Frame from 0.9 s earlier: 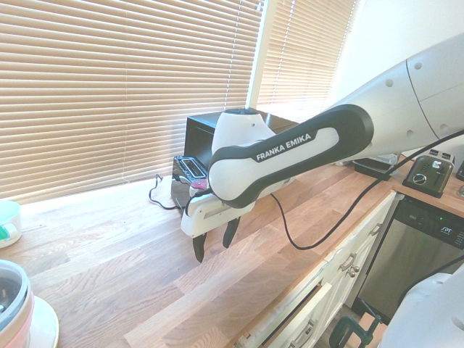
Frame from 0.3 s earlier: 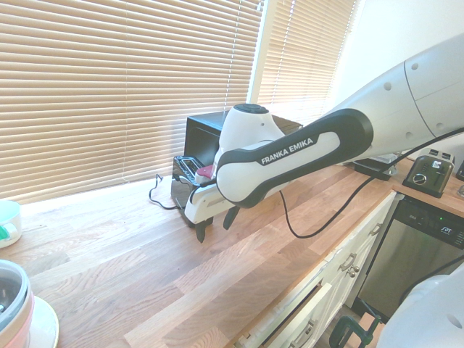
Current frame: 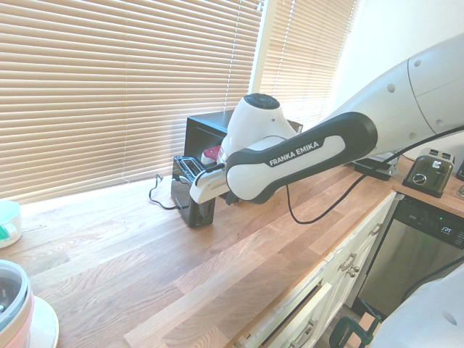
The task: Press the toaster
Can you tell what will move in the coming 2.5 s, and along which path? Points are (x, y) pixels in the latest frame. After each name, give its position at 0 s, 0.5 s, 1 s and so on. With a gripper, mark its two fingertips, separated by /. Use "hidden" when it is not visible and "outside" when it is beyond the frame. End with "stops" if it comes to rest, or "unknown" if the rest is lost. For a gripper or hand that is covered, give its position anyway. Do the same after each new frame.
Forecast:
robot gripper: (204, 217)/(229, 204) (204, 191)/(230, 180) (193, 191)/(219, 181) (200, 190)/(216, 183) (207, 187)/(214, 184) (209, 182)/(211, 181)

